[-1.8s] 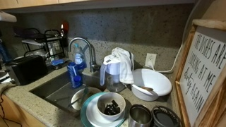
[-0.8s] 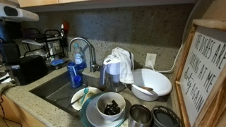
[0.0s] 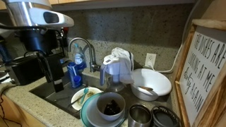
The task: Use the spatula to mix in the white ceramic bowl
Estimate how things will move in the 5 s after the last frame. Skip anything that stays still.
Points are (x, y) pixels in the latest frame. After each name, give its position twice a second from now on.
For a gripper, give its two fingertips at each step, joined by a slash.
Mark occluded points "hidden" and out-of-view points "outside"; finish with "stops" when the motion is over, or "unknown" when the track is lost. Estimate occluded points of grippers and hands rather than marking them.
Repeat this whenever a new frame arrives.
gripper: (59, 90)/(51, 82) (85, 95)/(75, 86) (106, 95)/(94, 86) (121, 89)/(106, 82) (127, 91)/(112, 83) (126, 91)/(112, 83) (125, 90)/(111, 83) (133, 94)/(118, 87) (148, 97)/(130, 90) (159, 95)/(139, 90) (161, 92)/(141, 89)

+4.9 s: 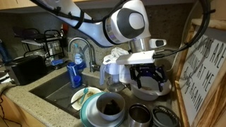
gripper: (161, 91)/(141, 88) (161, 94)/(141, 91) (161, 93)/(142, 91) (160, 91)/(141, 89) (162, 95)/(144, 92) (162, 94)/(143, 92) (162, 94)/(144, 92) (158, 95)/(148, 93) (154, 94)/(152, 94) (154, 92)/(153, 92) (153, 84)/(151, 84)

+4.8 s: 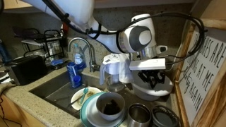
wooden spatula with blue tip: (147, 88) (147, 88) (147, 88) (147, 88) (147, 88) (147, 88) (147, 88) (147, 88) (147, 88) (147, 84) (143, 77)
gripper: (155, 88)/(153, 88) (146, 80)/(144, 80) (143, 84)/(132, 84) (146, 85)/(127, 84) (146, 88)/(129, 86) (147, 90)/(131, 88) (148, 88)/(133, 86) (145, 91)/(136, 89) (142, 90)/(138, 89) (142, 87)/(138, 87) (141, 80)/(137, 79)

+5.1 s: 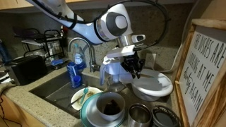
wooden spatula with blue tip: (142, 75) (135, 74) (128, 71) (121, 68) (111, 67) (100, 71) (99, 78) (100, 85) (98, 89) (100, 95) (106, 95)
gripper: (139, 78)/(135, 78) (126, 75)/(122, 75) (117, 70)/(113, 70) (111, 65)/(108, 65) (100, 60)/(96, 59) (88, 60)/(84, 58) (90, 67)/(86, 65) (92, 76)/(88, 73) (91, 82)/(87, 79) (94, 88)/(90, 85) (99, 88)/(95, 85)

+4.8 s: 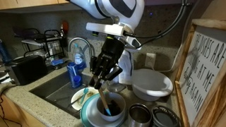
wooden spatula with blue tip: (102, 96) (111, 94) (112, 93) (108, 90) (112, 92) (116, 94) (117, 91) (111, 88) (111, 90) (112, 92) (113, 92)
white ceramic bowl: (111, 107) (115, 105) (116, 103) (115, 102) (117, 103) (118, 104) (118, 102) (114, 99) (113, 101) (112, 103) (113, 105)
pile of small black pieces: (112, 109) (115, 107) (117, 105) (115, 103) (116, 104) (116, 105) (117, 103) (112, 100) (111, 102) (110, 105) (111, 107)
white plate: (106, 113) (109, 111) (110, 110) (110, 110) (111, 110) (112, 110) (113, 110) (111, 109) (109, 111) (108, 112) (108, 114)
teal plate: (103, 113) (106, 111) (107, 111) (107, 111) (107, 111) (108, 111) (109, 111) (107, 110) (105, 112) (103, 113) (102, 115)
gripper: (96, 89)/(92, 86) (104, 86)/(100, 84) (105, 85)/(101, 82) (101, 84)/(97, 81) (98, 87)/(94, 85) (110, 88)/(105, 86) (111, 85)/(106, 83) (107, 85)/(103, 82) (97, 89)/(93, 86) (100, 93)/(94, 90) (109, 89)/(103, 87)

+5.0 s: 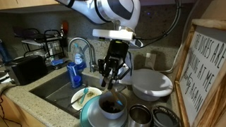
wooden spatula with blue tip: (113, 92) (111, 91) (109, 89) (110, 88) (114, 88) (115, 86) (111, 76) (107, 62) (115, 66) (125, 73) (133, 79)
gripper: (109, 89)/(103, 87) (107, 88)/(102, 86) (104, 83)/(99, 81) (104, 83)/(98, 80) (112, 84)/(106, 82) (112, 84)/(106, 82) (106, 73)/(101, 72) (99, 57)/(94, 57) (104, 63)/(100, 63) (121, 74)/(116, 74) (127, 82)/(123, 82)

